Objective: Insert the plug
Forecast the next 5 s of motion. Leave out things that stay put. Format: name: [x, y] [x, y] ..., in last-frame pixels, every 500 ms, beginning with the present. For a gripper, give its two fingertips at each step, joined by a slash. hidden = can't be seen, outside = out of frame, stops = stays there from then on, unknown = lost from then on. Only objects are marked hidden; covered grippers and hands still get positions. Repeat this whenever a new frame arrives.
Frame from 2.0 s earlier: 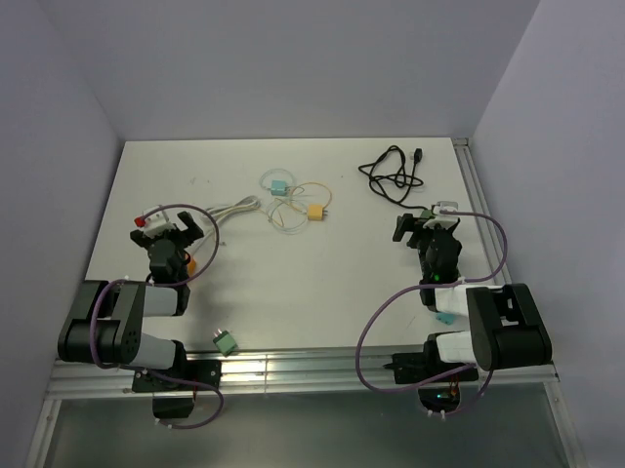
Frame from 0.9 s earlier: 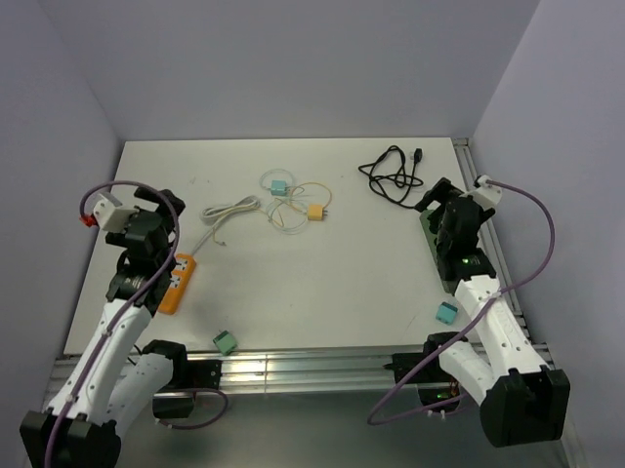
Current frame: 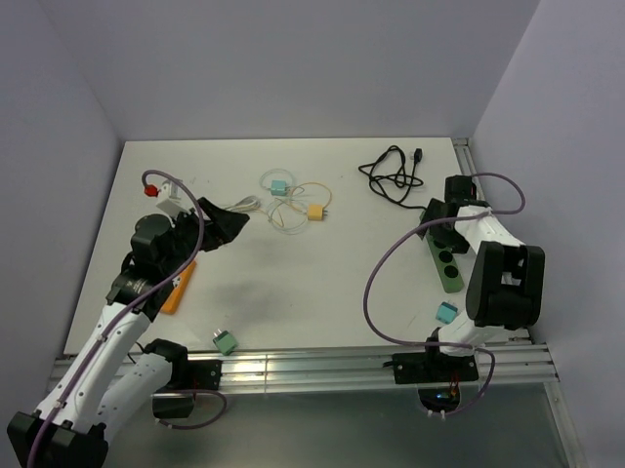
green power strip: [441, 251] [439, 251] [438, 251] [438, 251] [434, 251] [416, 253] [389, 255] [375, 256] stops
robot's left gripper: [227, 223]/[247, 216] [236, 223]/[255, 219] [242, 225]/[260, 222] [248, 223]/[267, 222] [249, 223]/[267, 222] [250, 228]/[268, 227] [252, 231]/[270, 232] [256, 237]/[273, 236] [258, 243]/[275, 237] stops
robot's right gripper: [425, 238]/[452, 250] [423, 240]/[439, 247] [420, 220]/[448, 228] [422, 237]/[448, 241] [425, 244]/[446, 247] [392, 245]/[411, 250] [371, 232]/[401, 244] [426, 256]/[443, 280] [440, 282]/[449, 312] [447, 291]/[458, 320] [445, 297]/[455, 320]

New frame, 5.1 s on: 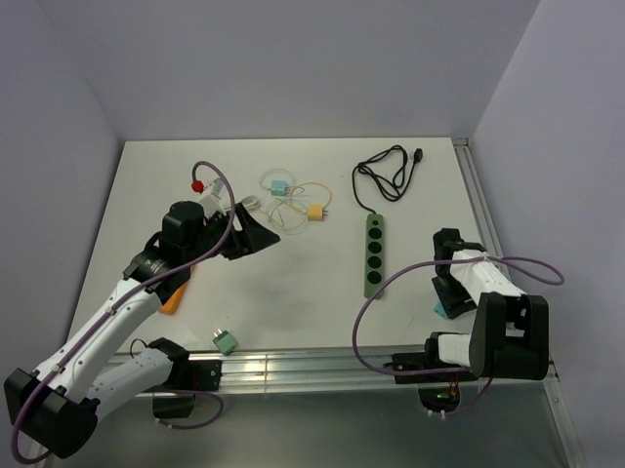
teal plug adapter: [444, 309] [431, 289] [392, 248] [369, 255] [351, 260] [344, 259] [333, 253] [327, 247] [327, 259] [326, 279] [320, 279]
robot's left gripper: [261, 242]/[278, 237] [262, 243]/[279, 240] [303, 258]/[317, 260] [324, 256]/[342, 259] [334, 252]/[351, 255] [346, 256]/[349, 256] [320, 252]/[323, 251] [324, 247]/[324, 246] [320, 251]/[320, 252] [303, 257]/[310, 270] [308, 278]/[308, 293]
robot's right gripper: [445, 298]/[454, 318] [445, 280]/[453, 294] [391, 232]/[402, 241] [362, 237]/[370, 248] [348, 242]/[356, 254] [342, 242]/[356, 256] [345, 239]/[363, 243] [323, 251]/[330, 251] [324, 255]/[327, 254] [329, 284]/[331, 280] [317, 295]/[319, 290]

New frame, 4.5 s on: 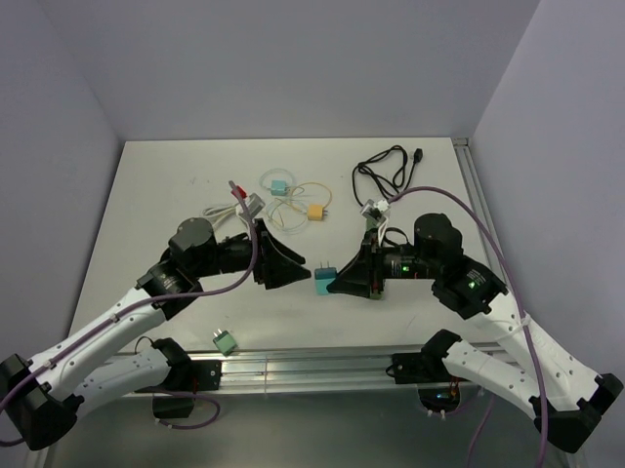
teal plug adapter: [325, 280] [320, 279] [315, 277] [306, 258] [297, 238] [298, 231] [337, 225] [370, 224] [379, 226] stops
robot's left gripper: [303, 260]/[310, 272] [308, 279]/[308, 293] [309, 287]/[309, 292] [303, 257]/[303, 260] [294, 239]/[294, 242] [298, 234]/[297, 239] [249, 236]/[267, 237] [247, 250]/[267, 251] [254, 259]/[273, 261] stops
robot's right gripper: [328, 286]/[331, 281] [317, 296]/[319, 290] [314, 293]/[316, 287] [313, 261]/[319, 255] [311, 235]/[312, 233] [300, 230]/[302, 229] [351, 186]/[360, 188] [371, 231]/[380, 230] [375, 225]/[384, 225] stops

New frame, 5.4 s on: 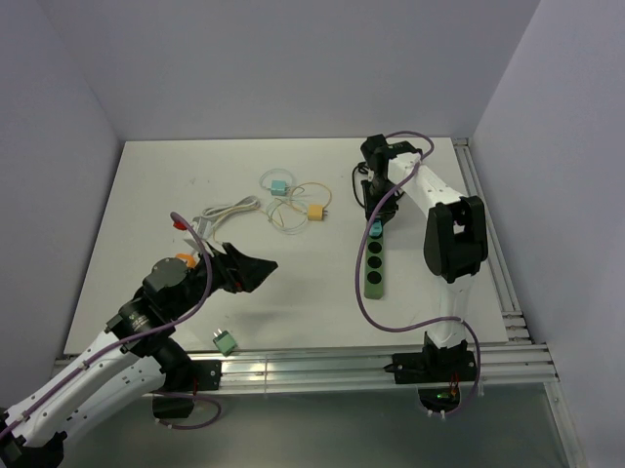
robot's left gripper: [255, 260]/[275, 262] [256, 260]/[277, 262] [257, 260]/[277, 262] [257, 262]/[277, 265] [257, 263]/[278, 266] [256, 264]/[277, 266] [257, 264]/[277, 267] [256, 267]/[278, 269] [255, 276]/[276, 274] [250, 294]/[268, 290] [247, 295]/[265, 291]
robot's right gripper: [372, 226]/[381, 225] [372, 227]/[381, 226] [372, 227]/[381, 227] [373, 228]/[381, 228] [374, 228]/[382, 228] [373, 225]/[381, 226] [372, 226]/[381, 227] [369, 225]/[382, 227] [353, 199]/[385, 203] [305, 198]/[327, 200] [305, 200]/[321, 201]

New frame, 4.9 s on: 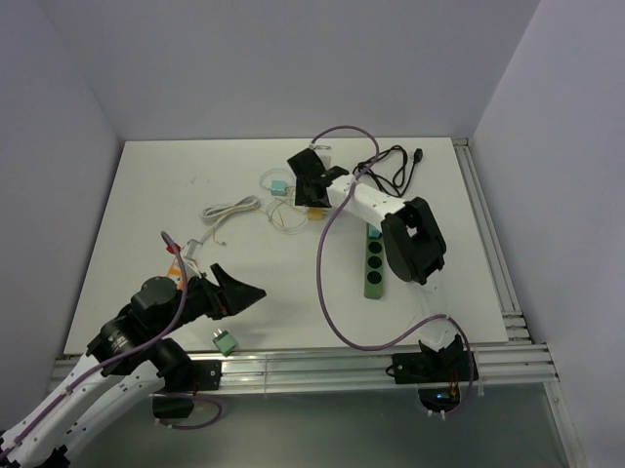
orange charger with yellow cable: [315, 212] [315, 212] [318, 216] [320, 220] hidden [383, 123] [380, 143] [378, 162] [366, 200] [330, 243] [302, 261]
robot's left gripper: [247, 295]/[264, 291] [250, 297]/[267, 293] [251, 298]/[268, 294] [253, 298]/[270, 295] [253, 298]/[270, 294] [252, 296]/[270, 292] [251, 294]/[269, 289] [244, 290]/[261, 285] [237, 276]/[253, 276] [258, 268]/[266, 276] [269, 253]/[281, 268]
robot's right gripper: [304, 201]/[320, 202] [307, 202]/[322, 204] [312, 208]/[327, 210] [317, 213]/[330, 214] [347, 138]/[365, 142] [387, 91]/[408, 97] [516, 42]/[528, 47] [407, 114]/[426, 114] [361, 177]/[377, 174] [323, 235]/[331, 243] [300, 240]/[302, 254]

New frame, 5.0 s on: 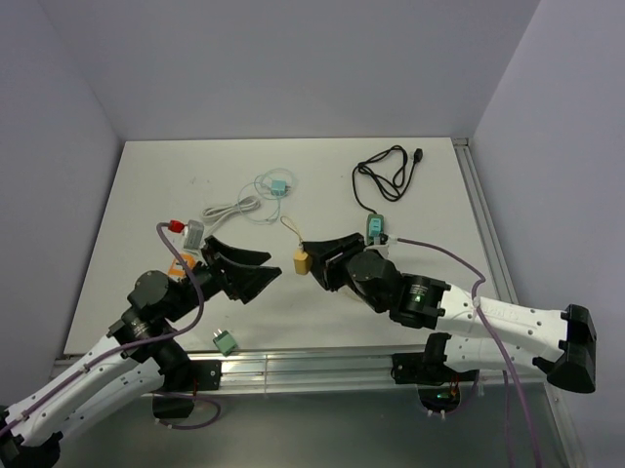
orange charger with yellow cable: [303, 261] [287, 258] [276, 258] [272, 274] [272, 314] [283, 307] [325, 263] [441, 215] [516, 171] hidden hidden
robot's left gripper: [269, 254]/[280, 267] [273, 251]/[287, 267] [281, 252]/[286, 256] [271, 269]/[276, 274] [274, 320]/[273, 329] [272, 328]/[269, 337] [257, 290]/[263, 321] [218, 263]/[243, 279] [222, 259]/[248, 275] [229, 263]/[252, 279] [222, 269]/[245, 285]
robot's right gripper: [302, 243]/[305, 257] [287, 239]/[290, 254] [280, 236]/[283, 250] [283, 259]/[302, 257] [277, 316]/[282, 292] [263, 329]/[263, 314] [286, 278]/[292, 269] [431, 215]/[443, 218] [554, 147]/[566, 155] [450, 128]/[463, 132] [464, 167]/[475, 172]

